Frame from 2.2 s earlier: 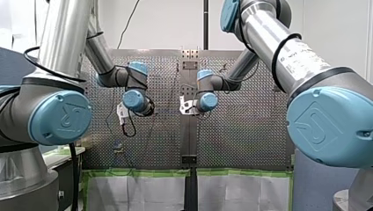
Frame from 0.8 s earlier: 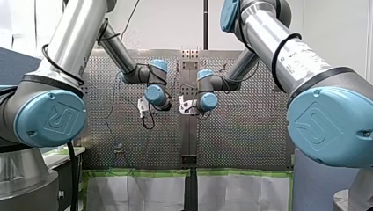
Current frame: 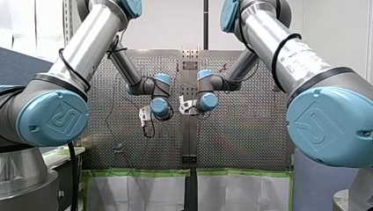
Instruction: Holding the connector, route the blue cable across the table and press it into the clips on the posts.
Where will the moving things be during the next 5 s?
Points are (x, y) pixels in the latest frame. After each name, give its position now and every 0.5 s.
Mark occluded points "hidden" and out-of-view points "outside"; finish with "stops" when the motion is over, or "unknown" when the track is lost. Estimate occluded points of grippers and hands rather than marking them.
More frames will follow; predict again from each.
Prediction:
blue cable with connector: (137, 107) (137, 107) (137, 107) (138, 104) (140, 102) (142, 99) (142, 99) stops
robot's left gripper: (167, 114) (164, 114) (162, 111) (163, 101) (164, 89) (168, 70) stops
robot's right gripper: (191, 112) (191, 112) (190, 112) (190, 101) (193, 87) (197, 71) (198, 60) (196, 68) (195, 64) (196, 66) (201, 70)

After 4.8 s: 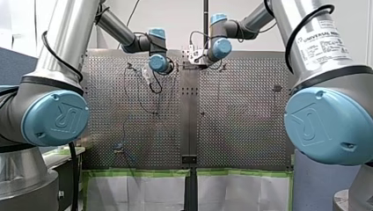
robot's left gripper: (170, 67) (171, 72) (170, 74) (170, 76) (165, 71) (168, 70) (171, 67) (178, 57) (190, 61) (191, 64) (193, 61)
robot's right gripper: (199, 66) (202, 71) (201, 70) (202, 70) (202, 67) (202, 63) (203, 64) (206, 64) stops

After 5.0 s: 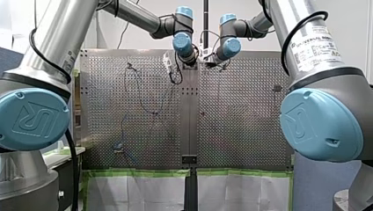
robot's left gripper: (193, 61) (194, 63) (196, 67) (194, 70) (191, 69) (190, 68) (189, 68) (190, 70) (188, 70) (188, 78) (187, 86)
robot's right gripper: (207, 64) (208, 64) (208, 64) (208, 64) (208, 64) (209, 65) (209, 65) (207, 65) (207, 73) (209, 79) (213, 88)

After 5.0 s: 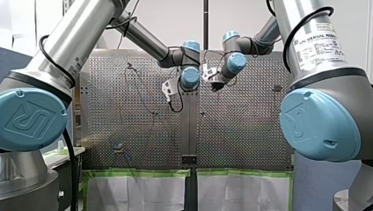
robot's left gripper: (187, 86) (192, 102) (193, 113) (199, 115) (196, 113) (198, 115) (196, 115) (192, 110) (192, 109) (193, 113) (197, 117)
robot's right gripper: (213, 88) (216, 97) (219, 105) (219, 111) (221, 115) (223, 114) (226, 114) (227, 112) (229, 111) (227, 112) (231, 112)

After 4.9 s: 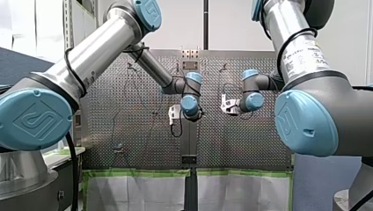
robot's left gripper: (196, 116) (205, 117) (206, 112) (194, 113) (197, 103) (196, 101) (189, 102) (185, 114) (189, 116) (193, 116) (203, 116)

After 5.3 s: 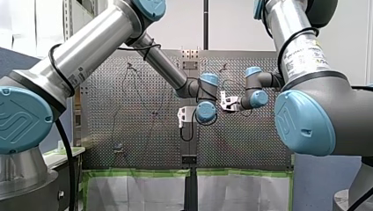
robot's left gripper: (206, 116) (203, 112) (201, 115) (194, 112) (191, 120) (188, 122) (192, 118) (195, 110) (204, 109) (216, 109) (217, 118)
robot's right gripper: (224, 109) (225, 109) (226, 116) (226, 116) (227, 114) (228, 113) (229, 112) (233, 112) (234, 112) (238, 112) (237, 112)

